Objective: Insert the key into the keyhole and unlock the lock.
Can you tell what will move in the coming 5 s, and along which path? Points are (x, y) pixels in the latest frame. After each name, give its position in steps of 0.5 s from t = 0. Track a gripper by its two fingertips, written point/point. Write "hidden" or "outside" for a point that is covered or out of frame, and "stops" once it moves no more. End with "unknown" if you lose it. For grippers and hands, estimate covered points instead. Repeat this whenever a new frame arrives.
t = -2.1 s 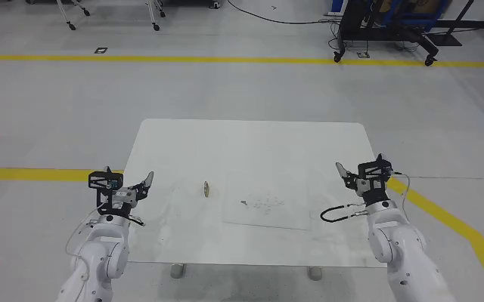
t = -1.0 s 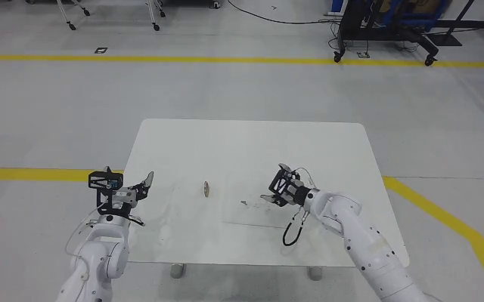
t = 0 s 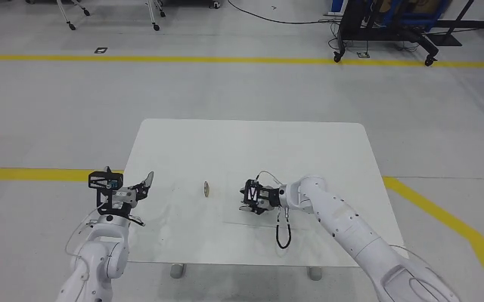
small silver key: (244, 202) (241, 199) (241, 198) (236, 199) (237, 196) (241, 192) (245, 186) (248, 179) (249, 174) (238, 174) (237, 174)
robot's left gripper: (107, 168)/(156, 173) (107, 168)/(156, 173) (107, 168)/(156, 173) (169, 161)/(208, 185) (199, 169)/(226, 201) (209, 172)/(233, 205) (198, 158)/(228, 189) (190, 154)/(222, 181) (205, 167)/(221, 189) (222, 165)/(219, 183) (231, 171)/(232, 186)
robot's right gripper: (240, 211)/(242, 191) (239, 199)/(239, 199) (238, 197)/(238, 197) (234, 198)/(234, 198) (235, 195)/(236, 195) (236, 194)/(236, 194) (245, 187)/(245, 187) (246, 178)/(247, 177) (251, 169)/(251, 169) (240, 166)/(240, 166) (235, 167)/(235, 166)

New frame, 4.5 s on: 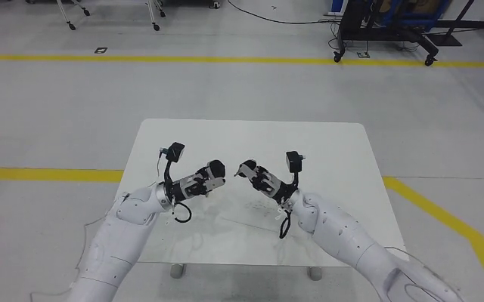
small silver key: (237, 174) (237, 174) (236, 174) (235, 173) (233, 173) (233, 174) (234, 176) (248, 165) (264, 158) stops
robot's left gripper: (223, 166)/(221, 183) (231, 171)/(232, 186) (235, 176)/(235, 177) (230, 171)/(230, 171) (229, 171)/(229, 171) (227, 170)/(227, 170) (229, 173)/(229, 173) (200, 165)/(224, 185) (195, 177)/(224, 195) (207, 183)/(207, 184) (206, 185)/(207, 186)
robot's right gripper: (240, 165)/(240, 165) (235, 167)/(235, 166) (236, 166)/(236, 166) (236, 173)/(236, 173) (237, 174)/(237, 172) (239, 183)/(238, 170) (236, 176)/(236, 176) (261, 160)/(261, 160) (270, 158)/(270, 157) stops

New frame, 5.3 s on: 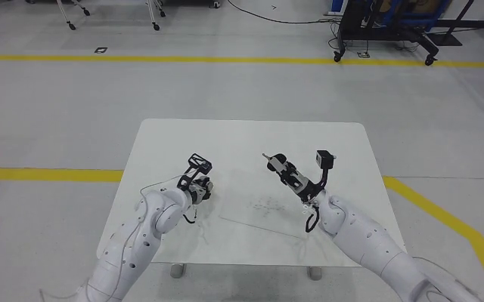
small silver key: (267, 157) (267, 157) (267, 157) (257, 156) (239, 160) (218, 168) (214, 165) (222, 154) (218, 157) (227, 146) (218, 149)
brass padlock: (209, 187) (212, 190) (217, 184) (215, 177) (212, 169) (210, 164) (209, 161) (210, 159) (208, 161) (213, 166) (220, 175)
robot's left gripper: (209, 183)/(210, 184) (213, 187)/(214, 187) (214, 183)/(214, 183) (214, 172)/(214, 172) (211, 168)/(211, 168) (204, 156)/(204, 155) (207, 159)/(207, 159) (209, 161)/(209, 161) (208, 160)/(208, 160) (213, 164)/(212, 164) (223, 177)/(223, 177)
robot's right gripper: (270, 158)/(270, 157) (270, 158)/(270, 157) (270, 158)/(270, 157) (267, 159)/(267, 159) (248, 156)/(248, 156) (219, 172)/(219, 172) (212, 166)/(212, 166) (225, 156)/(225, 156) (221, 163)/(221, 162) (231, 148)/(232, 148) (224, 147)/(224, 147)

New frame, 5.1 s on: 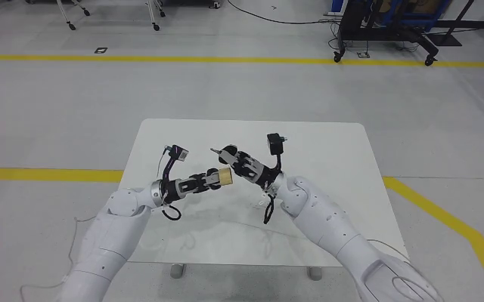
small silver key: (216, 151) (216, 165) (222, 166) (231, 169) (230, 170) (221, 174) (219, 170) (217, 169) stops
brass padlock: (222, 177) (209, 177) (206, 168) (206, 161) stops
robot's left gripper: (222, 176)/(222, 176) (215, 169)/(215, 169) (211, 165)/(211, 165) (211, 153)/(211, 153) (213, 151)/(213, 151) (214, 151)/(213, 151) (213, 151)/(213, 151) (209, 148)/(209, 148) (210, 151)/(210, 151) stops
robot's right gripper: (220, 151)/(220, 151) (220, 164)/(220, 164) (222, 164)/(222, 164) (239, 171)/(239, 171) (233, 171)/(233, 171) (224, 172)/(224, 172) (224, 170)/(224, 170) (216, 171)/(217, 171) (216, 169)/(216, 169) (215, 169)/(218, 168) (218, 176)/(227, 169)

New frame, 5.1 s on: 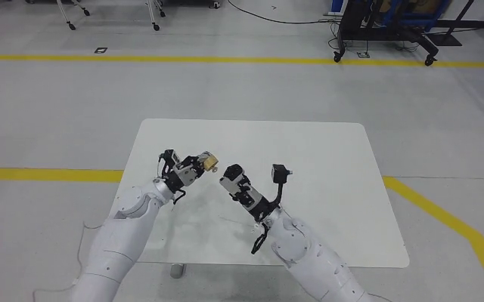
small silver key: (214, 168) (213, 168) (212, 167) (209, 165) (213, 172) (213, 172) (213, 172) (208, 174) (196, 178) (207, 184) (223, 191)
brass padlock: (209, 161) (210, 162) (209, 162) (207, 158) (210, 164) (210, 164) (211, 165) (209, 165) (201, 167) (211, 173) (226, 180)
robot's left gripper: (212, 153)/(211, 153) (215, 156)/(215, 156) (218, 158)/(217, 157) (210, 150)/(210, 149) (216, 156)/(215, 156) (216, 157)/(216, 156) (217, 157)/(217, 157) (216, 157)/(216, 156) (209, 151)/(208, 151) (215, 155)/(215, 155) (242, 177)/(242, 177)
robot's right gripper: (223, 180)/(229, 168) (215, 175)/(215, 173) (214, 162)/(214, 162) (213, 180)/(211, 180) (217, 173)/(211, 179) (212, 174)/(211, 175) (213, 174)/(210, 177) (214, 173)/(214, 173) (221, 171)/(221, 171) (240, 162)/(226, 171) (279, 170)/(257, 171)

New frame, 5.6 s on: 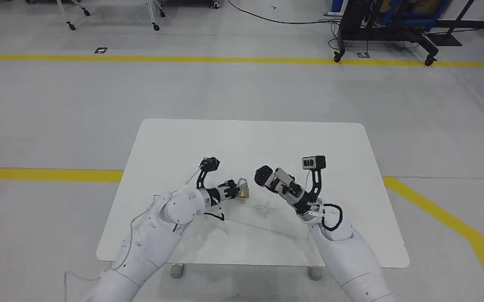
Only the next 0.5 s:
robot's left gripper: (235, 186)/(248, 185) (218, 167)/(230, 162)

